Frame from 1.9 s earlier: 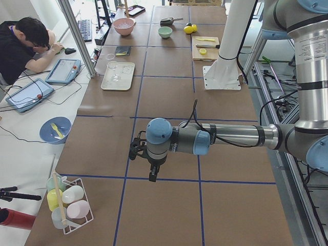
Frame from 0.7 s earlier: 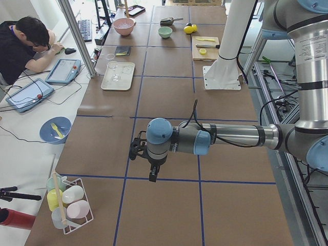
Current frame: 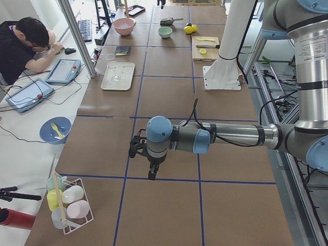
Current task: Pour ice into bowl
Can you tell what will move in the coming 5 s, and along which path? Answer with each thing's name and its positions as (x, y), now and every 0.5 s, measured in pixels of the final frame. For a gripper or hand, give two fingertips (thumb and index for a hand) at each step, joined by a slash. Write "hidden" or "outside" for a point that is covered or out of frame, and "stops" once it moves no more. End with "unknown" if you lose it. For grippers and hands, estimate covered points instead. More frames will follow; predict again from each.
green bowl: (165, 32) (165, 32) (165, 32) (164, 33) (162, 34) (160, 34) (160, 52) (159, 70) (160, 79) (160, 88) (160, 92)
robot's right gripper: (163, 13)/(160, 10) (165, 25)/(161, 22) (165, 32)/(161, 28) (164, 34)/(161, 32) (161, 33)/(160, 33) (158, 34)/(158, 33) (157, 47)/(157, 46) (159, 67)/(159, 67) (160, 85)/(160, 84) (161, 87)/(161, 86) (155, 82)/(156, 77)

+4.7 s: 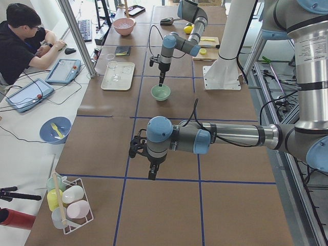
robot's left gripper: (153, 176)/(158, 158) (151, 173)/(157, 155) (143, 166)/(150, 149) (130, 155)/(141, 140) (120, 143)/(134, 131) (124, 132)/(136, 119) (137, 135)/(144, 122) (151, 136)/(154, 122) (158, 140)/(160, 127) (160, 144)/(162, 131) (158, 145)/(160, 132)
robot's right gripper: (160, 88)/(160, 84) (148, 73)/(149, 68) (139, 47)/(138, 42) (142, 22)/(138, 18) (155, 11)/(151, 7) (163, 10)/(160, 7) stops

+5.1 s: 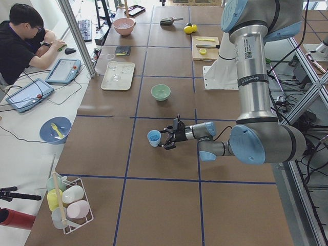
light blue cup: (154, 138) (153, 138) (153, 138) (152, 137) (152, 137) (152, 130) (152, 123) (151, 107) (150, 98) stops
robot's left gripper: (158, 145)/(160, 133) (156, 146)/(157, 133) (151, 145)/(152, 132) (150, 145)/(151, 133) (149, 146)/(151, 134) (148, 144)/(149, 135) (147, 128)/(150, 121) (146, 108)/(150, 103) (144, 100)/(148, 100) (144, 99)/(148, 101) (146, 95)/(151, 100)

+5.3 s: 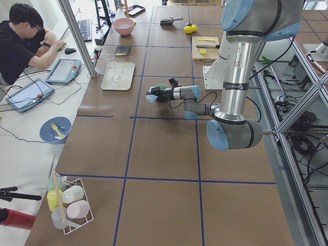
light blue cup: (152, 95) (151, 93) (151, 91) (151, 90) (152, 89) (153, 84) (153, 80) (154, 82) (154, 89) (155, 97) (155, 113)
hand on the left: (61, 41)/(66, 44) (61, 41)/(66, 44) (61, 41)/(66, 44) (61, 41)/(66, 44) (61, 41)/(66, 44) (61, 41)/(66, 44) (61, 41)/(66, 44) (61, 40)/(66, 42) (59, 38)/(64, 41) (57, 35)/(63, 38) (51, 32)/(55, 33)
hand on the right: (39, 49)/(36, 53) (39, 49)/(36, 53) (39, 49)/(36, 53) (39, 49)/(36, 53) (39, 48)/(35, 51) (34, 38)/(30, 38) (29, 28)/(26, 24) (26, 20)/(22, 15) (24, 15)/(21, 9) (23, 10)/(20, 4) (28, 18)/(28, 13)
robot's left gripper: (147, 94)/(151, 99) (147, 89)/(150, 96) (147, 87)/(149, 95) (147, 85)/(149, 94) (148, 85)/(149, 94) (148, 84)/(149, 93) (149, 76)/(151, 84) (149, 78)/(153, 81) (149, 85)/(154, 83) (150, 104)/(153, 97) (152, 128)/(153, 119)

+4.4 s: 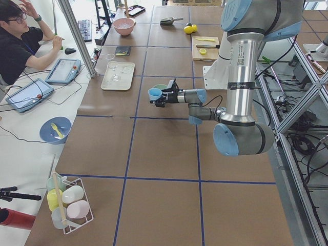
light blue cup: (155, 95) (155, 111) (155, 128) (155, 137) (155, 138) (156, 139) (156, 139) hidden hidden hidden hidden
hand on the left: (57, 36)/(64, 39) (51, 32)/(56, 34) (45, 29)/(48, 28) (44, 28)/(47, 27) (47, 30)/(50, 31) (50, 31)/(53, 33) stops
hand on the right: (22, 9)/(19, 4) (27, 17)/(27, 12) (32, 25)/(35, 20) (36, 30)/(41, 26) (38, 31)/(43, 28) (39, 31)/(45, 30) stops
robot's left gripper: (150, 102)/(153, 95) (152, 126)/(153, 117) (152, 142)/(152, 133) (152, 145)/(152, 136) (153, 146)/(153, 133) (150, 142)/(152, 130) (140, 138)/(145, 127) (127, 149)/(137, 138) (133, 174)/(140, 158) (152, 186)/(154, 167) (155, 184)/(158, 165)
robot's right gripper: (167, 9)/(165, 6) (167, 9)/(165, 6) (167, 9)/(165, 5) (167, 9)/(165, 5) (167, 9)/(165, 5) (167, 9)/(165, 5) (166, 9)/(164, 5) (164, 6)/(162, 2) (161, 7)/(157, 4) (156, 15)/(152, 12) (155, 31)/(151, 29)

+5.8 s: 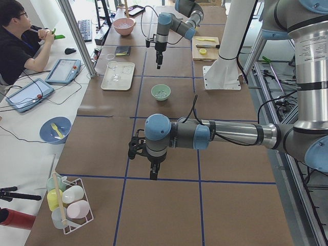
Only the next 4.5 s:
green bowl: (160, 92) (160, 92) (160, 92) (162, 92) (159, 81) (154, 65) (157, 50) (163, 36) stops
robot's right gripper: (158, 70)/(157, 64) (160, 87)/(159, 80) (161, 90)/(161, 84) (161, 89)/(161, 88) (158, 83)/(158, 83) (152, 64)/(152, 64) (154, 45)/(154, 44) (161, 37)/(161, 37) (164, 37)/(163, 37) (162, 36)/(161, 35)

